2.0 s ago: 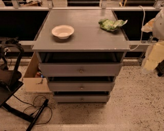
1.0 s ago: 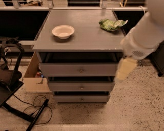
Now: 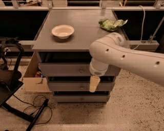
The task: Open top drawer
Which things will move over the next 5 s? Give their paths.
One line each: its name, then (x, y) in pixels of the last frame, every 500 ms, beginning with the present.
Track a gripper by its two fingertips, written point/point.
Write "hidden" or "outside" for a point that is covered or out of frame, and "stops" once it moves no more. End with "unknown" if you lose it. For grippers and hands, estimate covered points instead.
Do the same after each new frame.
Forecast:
gray wooden drawer: (81, 63) (81, 63) (81, 63) (81, 63) (81, 64) (81, 64) (81, 66) (81, 67) (81, 67) (81, 69) (81, 69)
robot gripper: (92, 91)/(94, 63) (92, 87)/(94, 62) (92, 82)/(94, 60) (92, 78)/(94, 62) (95, 72)/(95, 69) (95, 72)/(95, 69) (96, 71)/(96, 69) (96, 72)/(96, 69) (96, 73)/(97, 70) (98, 75)/(98, 72) (98, 76)/(98, 73)

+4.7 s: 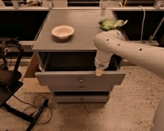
gray wooden drawer: (81, 69) (81, 69) (81, 69) (81, 69) (81, 69) (81, 71) (81, 73) (81, 74) (81, 75) (80, 75) (81, 76)
robot gripper: (98, 76)/(98, 73) (98, 76)/(98, 73) (98, 79)/(98, 71) (98, 84)/(99, 69) (99, 89)/(100, 67) (101, 87)/(101, 78) (102, 87)/(102, 83) (103, 88)/(103, 84) (103, 89)/(104, 85) (104, 90)/(105, 86) (105, 91)/(105, 87)

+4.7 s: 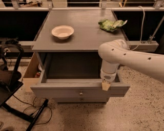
gray wooden drawer: (80, 76) (81, 76) (81, 77) (81, 78) (81, 79) (80, 80) (80, 82) (80, 83) (80, 83) (80, 85) (80, 85)
robot gripper: (105, 90)/(105, 86) (105, 92)/(106, 88) (106, 93)/(107, 89) (107, 95)/(107, 91) (109, 97)/(109, 93) (110, 99)/(110, 95) (112, 100)/(112, 96) (115, 101)/(115, 97) (115, 102)/(115, 99) (116, 103)/(116, 100) (116, 103)/(116, 101)

